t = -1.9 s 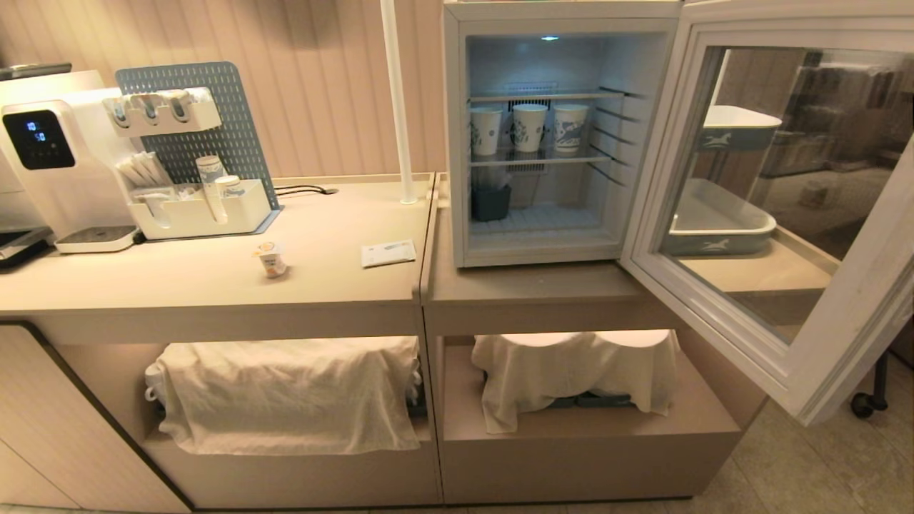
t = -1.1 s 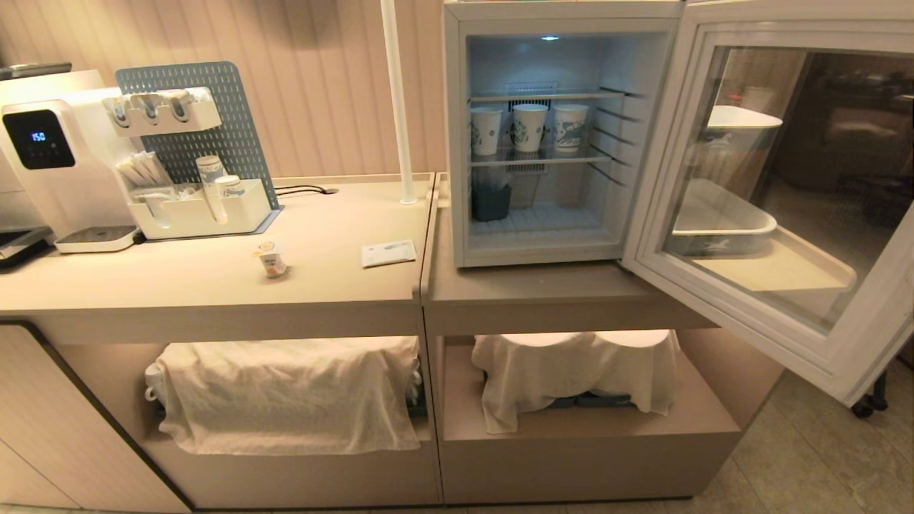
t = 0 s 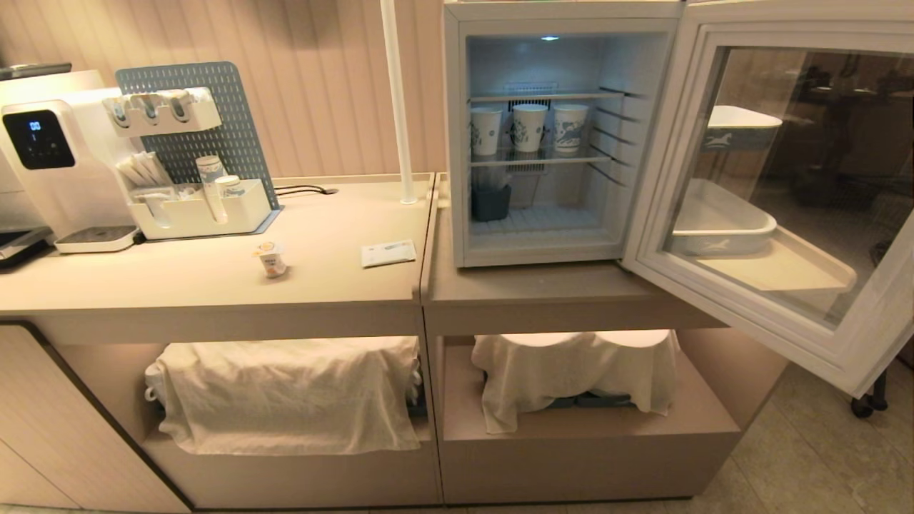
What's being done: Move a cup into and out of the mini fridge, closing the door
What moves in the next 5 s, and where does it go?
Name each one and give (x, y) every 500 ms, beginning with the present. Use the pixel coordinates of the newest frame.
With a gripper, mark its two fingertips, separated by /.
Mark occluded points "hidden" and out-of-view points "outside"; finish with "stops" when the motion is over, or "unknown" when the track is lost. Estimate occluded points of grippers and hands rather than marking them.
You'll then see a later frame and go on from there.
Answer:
small yogurt cup: (270, 260) (270, 260) (270, 260) (270, 260) (270, 260) (270, 260) (270, 260) (270, 260) (270, 260) (270, 260) (305, 259)
white-framed glass fridge door: (801, 174) (801, 174) (801, 174) (801, 174) (801, 174) (801, 174) (801, 174) (801, 174) (801, 174) (801, 174) (836, 174)
robot's right gripper: outside (882, 423)/(884, 423) (911, 485)/(913, 485) outside outside outside stops

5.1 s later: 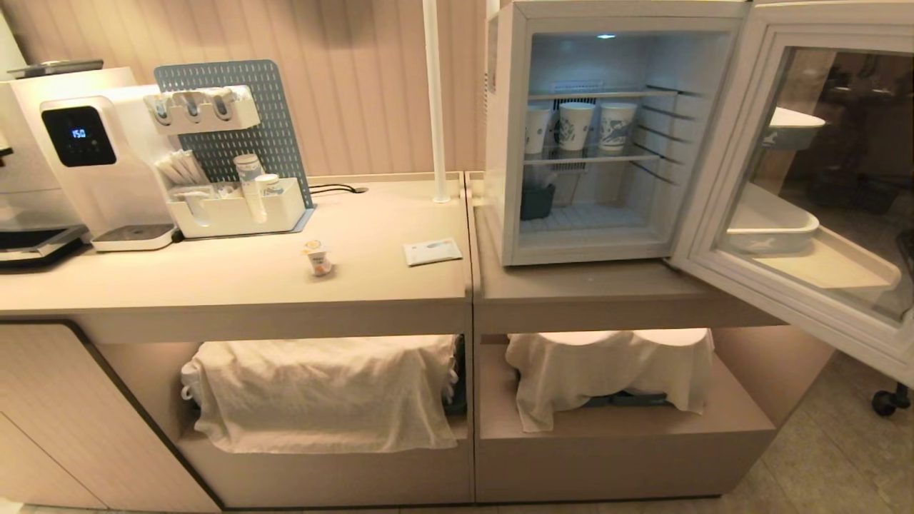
small yogurt cup: (317, 258) (356, 265) (394, 287) (436, 296) (483, 295) (538, 294) (588, 292) (637, 291) (661, 291) stops
white-framed glass fridge door: (848, 174) (878, 187) (890, 225) (896, 270) (903, 291) hidden hidden hidden hidden hidden hidden

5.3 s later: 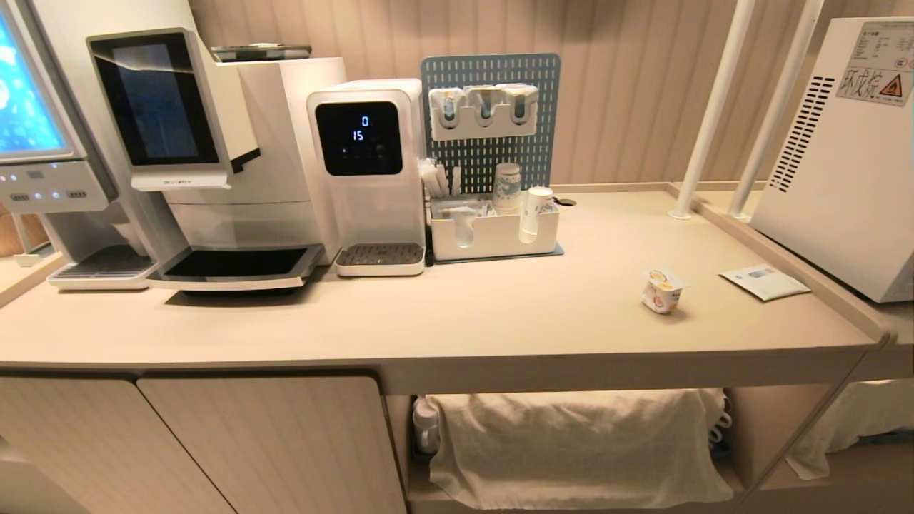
robot's right gripper: outside outside outside outside outside outside outside outside outside outside (909, 488)/(912, 488)

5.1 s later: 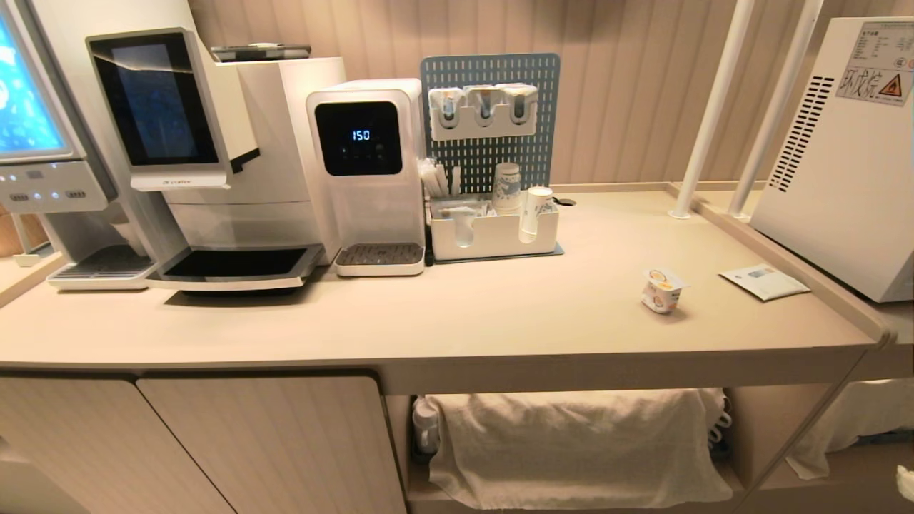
robot's right gripper: (905, 490)/(908, 490) (855, 511)/(857, 511) (813, 493)/(815, 493) (811, 481)/(813, 481) (802, 432)/(804, 431) (792, 424)/(794, 424) (793, 434)/(795, 433) (796, 457)/(798, 457) (793, 456)/(795, 456) (765, 419)/(767, 418) (721, 350)/(723, 349)

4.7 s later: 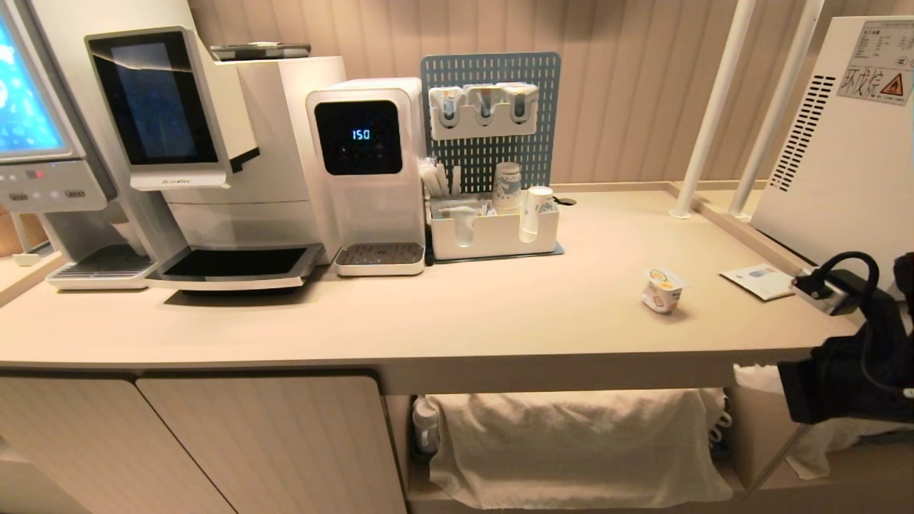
robot's right gripper: (742, 385)/(744, 384) (719, 338)/(721, 338) (712, 336)/(714, 335) (694, 321)/(696, 321) (689, 320)/(691, 321) (685, 314)/(686, 314) (678, 306)/(680, 306) (664, 310)/(676, 310) (649, 313)/(691, 315) (643, 298)/(696, 302) (635, 294)/(690, 298)

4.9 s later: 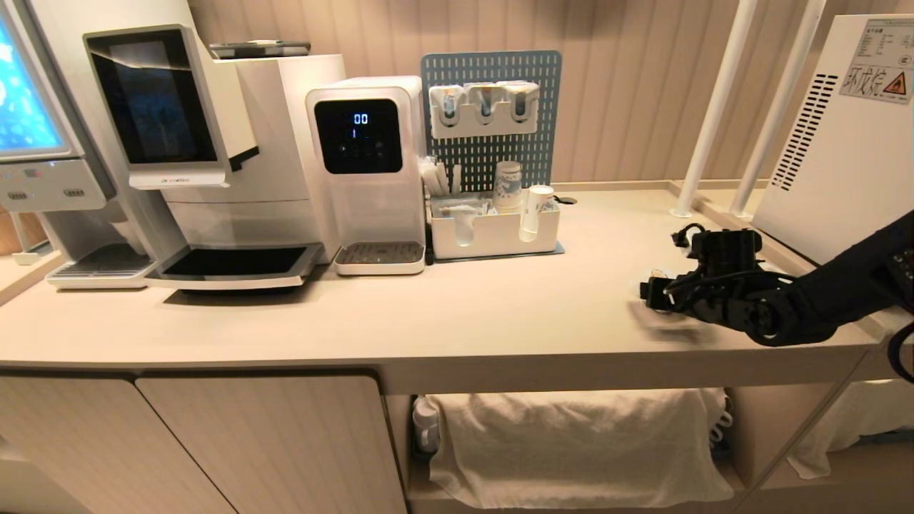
small yogurt cup: (661, 291) (661, 291) (662, 289) (691, 300) (724, 313) (756, 326) hidden hidden hidden hidden hidden
robot's right gripper: (636, 294)/(690, 298) (633, 292)/(688, 297) (654, 298)/(670, 299) (663, 298)/(672, 299) (694, 323)/(704, 324) (750, 346)/(763, 346) (850, 394)/(865, 392) outside outside outside outside

